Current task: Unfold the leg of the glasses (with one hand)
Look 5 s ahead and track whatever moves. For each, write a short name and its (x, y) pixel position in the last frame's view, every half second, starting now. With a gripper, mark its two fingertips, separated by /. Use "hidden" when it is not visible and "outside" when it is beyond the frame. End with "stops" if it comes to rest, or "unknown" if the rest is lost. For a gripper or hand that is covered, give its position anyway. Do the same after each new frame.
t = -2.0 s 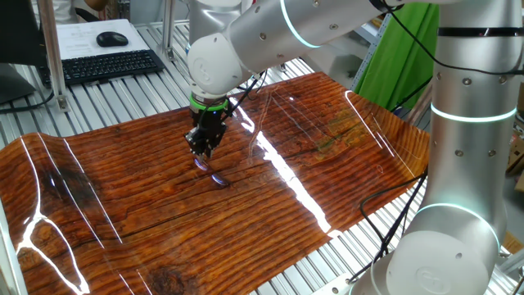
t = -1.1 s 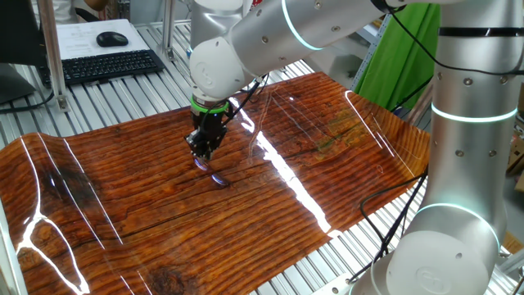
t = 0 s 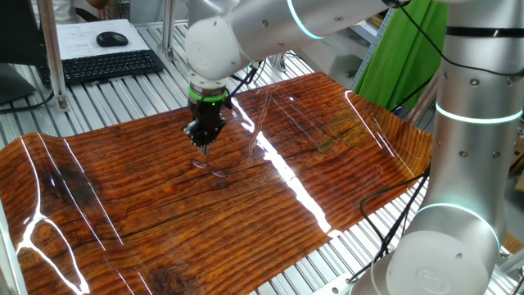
thin-framed glasses: (211, 166) (213, 160) (216, 151) (216, 143) (214, 141) (210, 137) (206, 137) (205, 139) (201, 146) (206, 153) (211, 160)
gripper: (202, 152)/(202, 152) (203, 144)/(203, 143) (206, 135)/(206, 135) (207, 121)/(207, 121) (206, 120)/(206, 120) (201, 116)/(201, 116) (197, 114)/(197, 114) (196, 116)/(196, 116) (195, 121)/(195, 121) (192, 125)/(194, 125) (189, 126)/(196, 125)

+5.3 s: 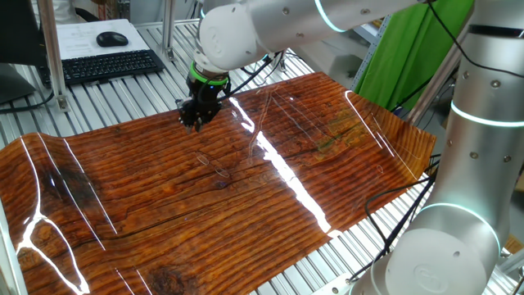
thin-framed glasses: (214, 164) (214, 164) (214, 164) (214, 164) (214, 164) (214, 164) (214, 164) (214, 164) (213, 160) (212, 155) (211, 153)
gripper: (188, 131)/(194, 130) (190, 133)/(197, 132) (201, 140)/(207, 138) (209, 148)/(215, 146) (210, 152)/(215, 150) (209, 155)/(215, 152) (209, 157)/(214, 154) (209, 158)/(214, 155) (211, 155)/(211, 155) (209, 146)/(210, 146) (209, 145)/(210, 144)

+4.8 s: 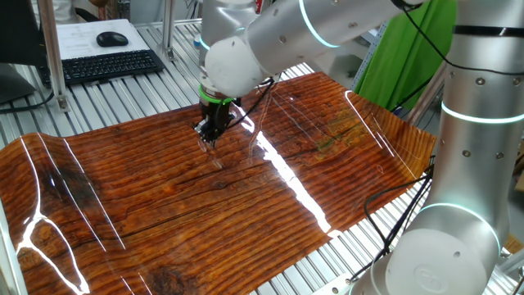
thin-framed glasses: (211, 153) (210, 152) (210, 151) (208, 147) (203, 140) (200, 140) (200, 138) (200, 136) (201, 134) stops
gripper: (210, 146)/(210, 145) (208, 143)/(208, 143) (208, 142)/(209, 141) (210, 138)/(210, 138) (211, 131)/(212, 130) (211, 130)/(211, 130) (212, 127)/(212, 126) (214, 122)/(215, 121) stops

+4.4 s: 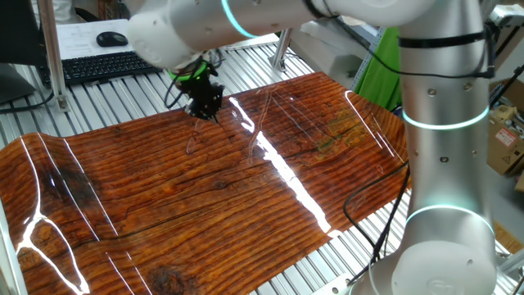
thin-framed glasses: (202, 132) (203, 132) (204, 132) (204, 132) (203, 133) (202, 138) (203, 143) (204, 144) stops
gripper: (215, 120)/(216, 120) (217, 120)/(217, 120) (217, 119)/(217, 119) (218, 120)/(219, 119) (216, 120)/(216, 120) (216, 125)/(217, 125) (215, 130)/(215, 129) (210, 134)/(215, 130) (210, 136)/(215, 132) (210, 140)/(214, 137) (213, 142)/(213, 142)

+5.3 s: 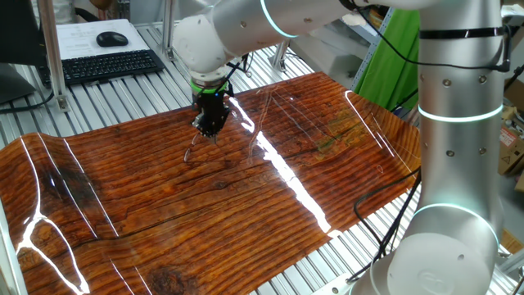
gripper: (213, 141)/(213, 141) (216, 146)/(216, 146) (218, 150)/(218, 150) (220, 158)/(221, 157) (218, 160)/(223, 156) (217, 159)/(222, 156) (214, 160)/(224, 153) stops

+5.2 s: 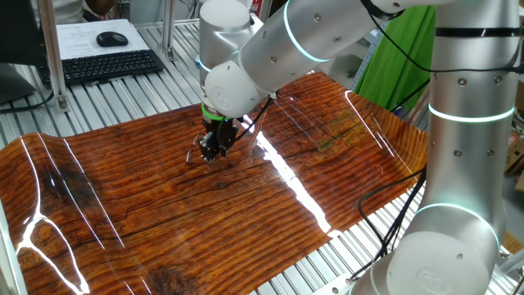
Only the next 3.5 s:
gripper: (211, 163)/(222, 156) (210, 163)/(223, 155) (207, 164)/(227, 151) (207, 161)/(228, 148) (210, 151)/(228, 141) (225, 151)/(232, 147) (242, 155)/(242, 155) (253, 158)/(253, 158)

